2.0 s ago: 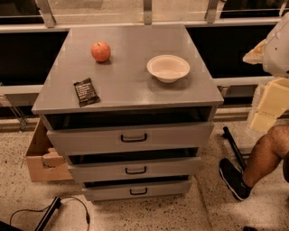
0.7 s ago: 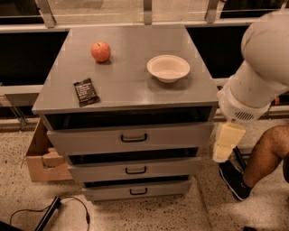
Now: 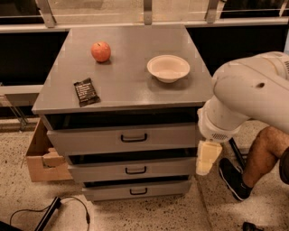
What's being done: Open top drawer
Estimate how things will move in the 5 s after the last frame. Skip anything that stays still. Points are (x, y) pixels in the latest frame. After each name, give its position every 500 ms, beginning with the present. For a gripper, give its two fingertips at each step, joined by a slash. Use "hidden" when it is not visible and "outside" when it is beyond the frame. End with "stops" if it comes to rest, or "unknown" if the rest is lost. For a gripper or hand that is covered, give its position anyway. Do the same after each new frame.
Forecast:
robot gripper with yellow fingers: (202, 173)/(200, 146) (194, 173)/(193, 149) (192, 170)/(190, 149) (192, 167)/(190, 147) (191, 163)/(189, 147) (189, 158)/(187, 147) (187, 154)/(186, 147) (187, 152)/(186, 146) (187, 150)/(186, 146) (187, 153)/(186, 146) (188, 165)/(186, 149)

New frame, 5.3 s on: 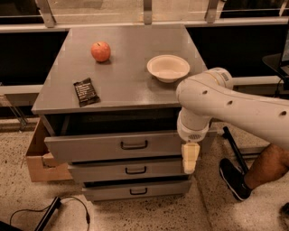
grey top drawer: (131, 129) (131, 129) (131, 129) (131, 136) (132, 141) (132, 140) (131, 139) (131, 138) (131, 138) (132, 138) (132, 140)
robot gripper with yellow fingers: (189, 172)/(186, 152) (188, 170)/(186, 152) (184, 165)/(183, 153) (186, 160)/(185, 153) (187, 163)/(187, 156) (187, 161)/(187, 154) (188, 166)/(187, 155) (190, 174)/(188, 157) (192, 180)/(190, 158) (190, 183)/(188, 162) (186, 188)/(185, 171)

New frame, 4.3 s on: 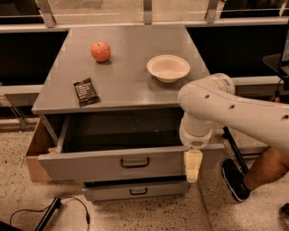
grey top drawer: (131, 138) (132, 140) (132, 146) (133, 154) (133, 162) (133, 162) (133, 162) (133, 162) (133, 162) (134, 172) (135, 177)
robot gripper with yellow fingers: (191, 181)/(189, 159) (187, 186)/(186, 168) (187, 188)/(185, 175) (187, 189)/(186, 180) (188, 190)/(187, 185) (189, 197)/(188, 187) (192, 212)/(190, 191) (193, 222)/(191, 197) (193, 224)/(192, 209) (196, 225)/(195, 219) (200, 229)/(198, 225)

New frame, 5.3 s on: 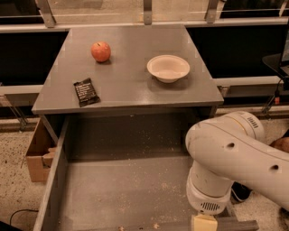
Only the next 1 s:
robot gripper with yellow fingers: (202, 229)/(199, 226) (217, 229)/(210, 201) (251, 221)/(234, 136)

